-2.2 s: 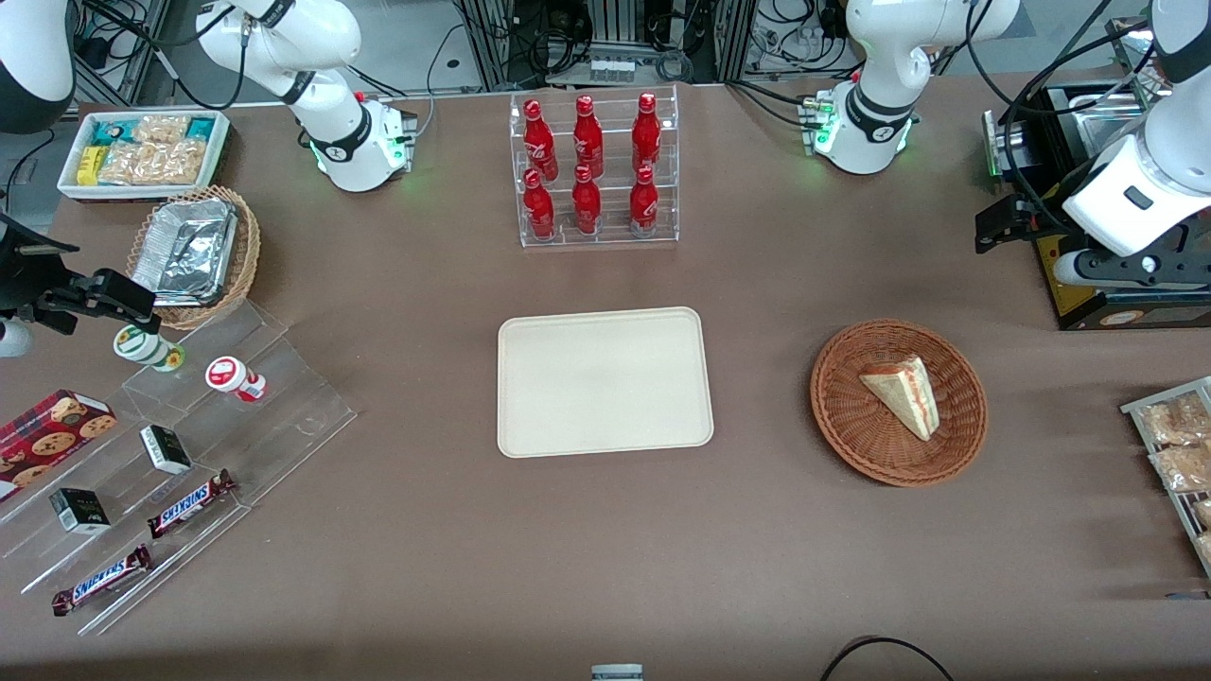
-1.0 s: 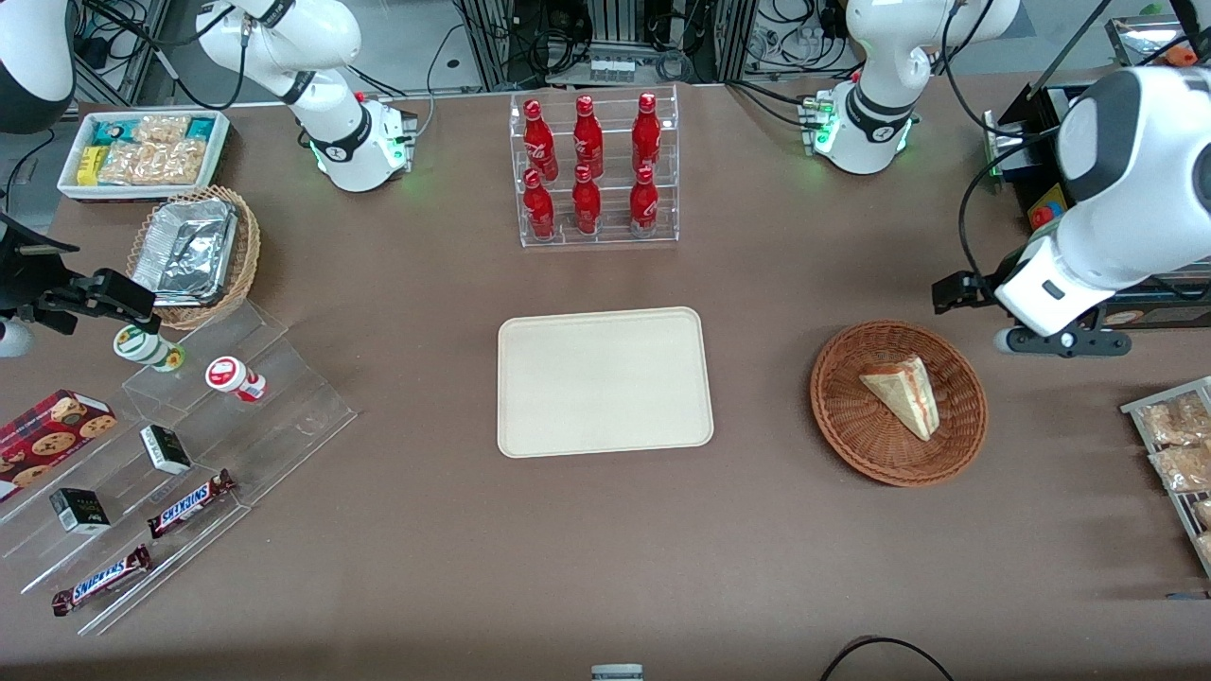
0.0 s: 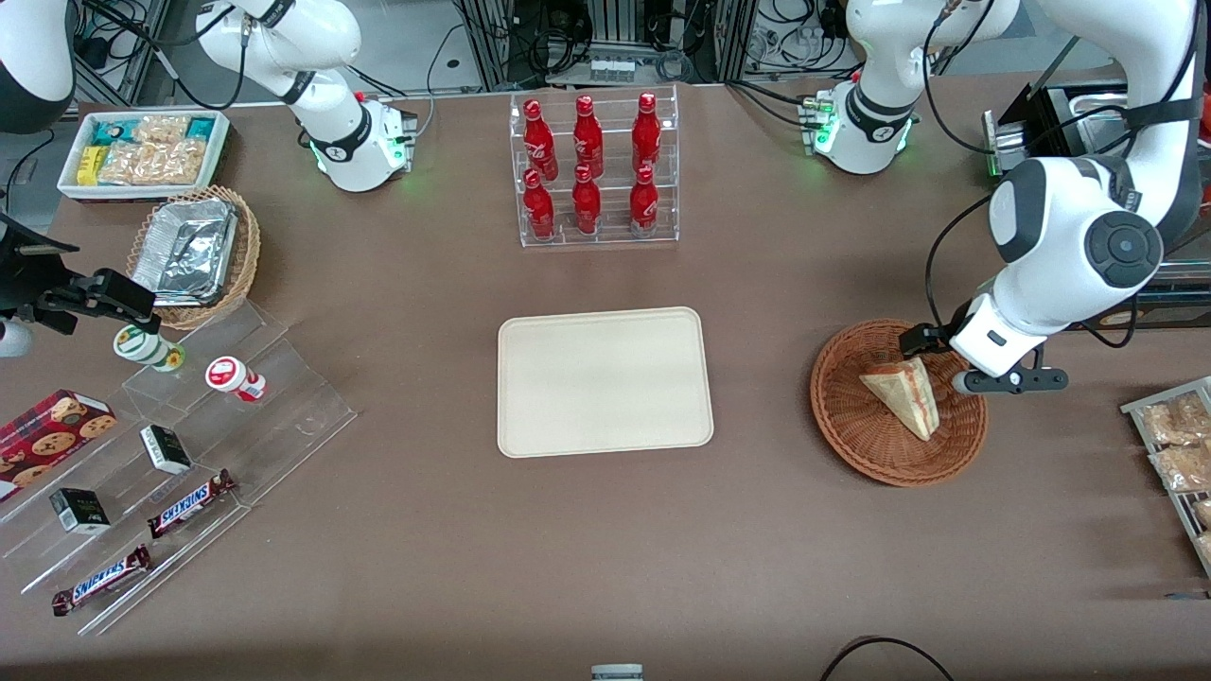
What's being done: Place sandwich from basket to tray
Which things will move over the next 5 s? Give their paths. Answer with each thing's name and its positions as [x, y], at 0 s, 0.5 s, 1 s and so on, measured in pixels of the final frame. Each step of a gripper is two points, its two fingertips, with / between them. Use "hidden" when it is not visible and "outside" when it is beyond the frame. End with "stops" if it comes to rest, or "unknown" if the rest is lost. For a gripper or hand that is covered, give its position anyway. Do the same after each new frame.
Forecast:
triangular sandwich: [904, 393] [904, 393] [904, 393] [904, 393] [904, 393] [904, 393] [910, 390] [866, 383] [782, 376] [702, 373] [670, 374]
gripper: [908, 354]/[965, 352] [902, 366]/[953, 351] [906, 384]/[945, 353] [904, 395]/[935, 359] [896, 393]/[927, 357] [894, 388]/[915, 361] [904, 374]/[913, 364] [876, 364]/[883, 359] [782, 341]/[791, 339] [705, 340]/[714, 339] [652, 346]/[659, 345]

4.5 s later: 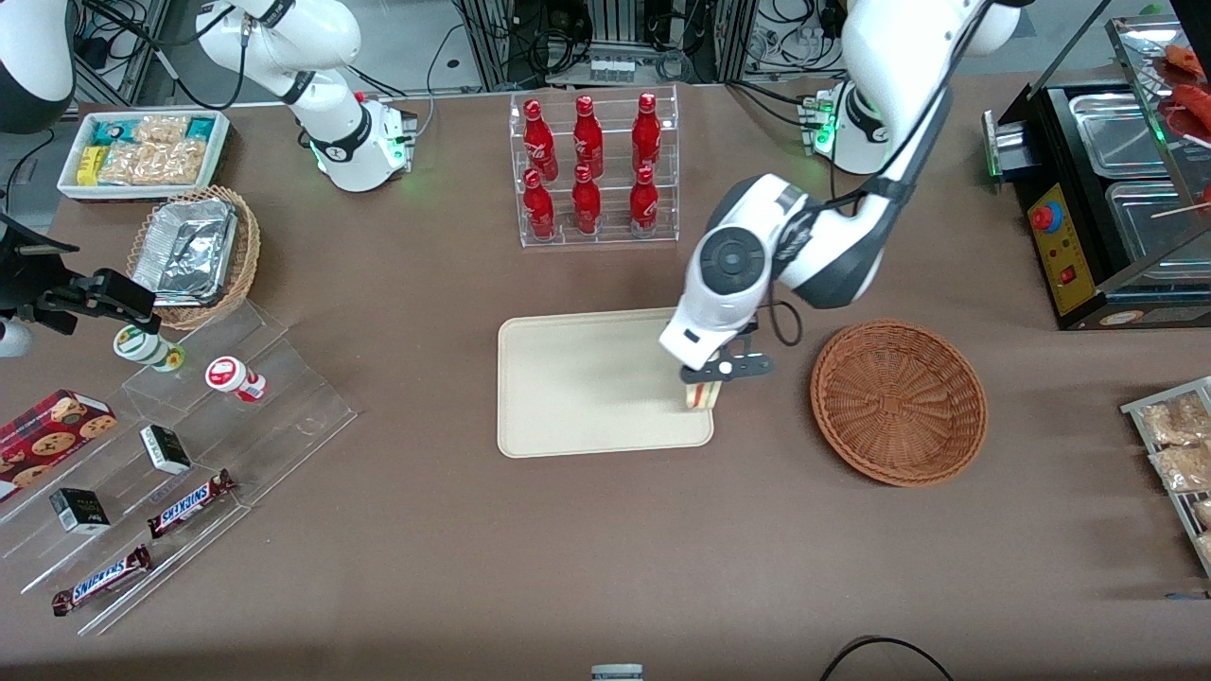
triangular sandwich: [702, 373] [670, 374] [637, 375] [609, 377] stops
gripper: [705, 340]/[714, 339] [652, 346]/[659, 345] [620, 351]/[628, 350] [606, 349]/[614, 347] [606, 354]/[613, 351] [587, 361]/[624, 348] [580, 356]/[631, 338] [611, 354]/[666, 338] [700, 363]/[762, 352] [818, 359]/[885, 358] [908, 330]/[980, 334]

